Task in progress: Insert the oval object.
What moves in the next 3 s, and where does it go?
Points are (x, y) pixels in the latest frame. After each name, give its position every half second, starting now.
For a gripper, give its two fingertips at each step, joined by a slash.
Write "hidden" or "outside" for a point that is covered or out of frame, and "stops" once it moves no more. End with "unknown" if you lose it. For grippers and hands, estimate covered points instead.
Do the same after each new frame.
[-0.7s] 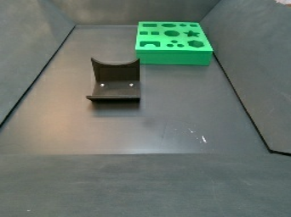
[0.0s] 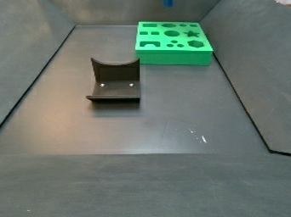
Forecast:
blue oval peg: (168, 3) (169, 6) (170, 9) (171, 11) (171, 12) (170, 12) (169, 13)
robot gripper: outside outside (174, 1)/(172, 0) (173, 5)/(172, 3) (172, 8)/(171, 6) (170, 9)/(169, 6) (168, 9)/(168, 7)

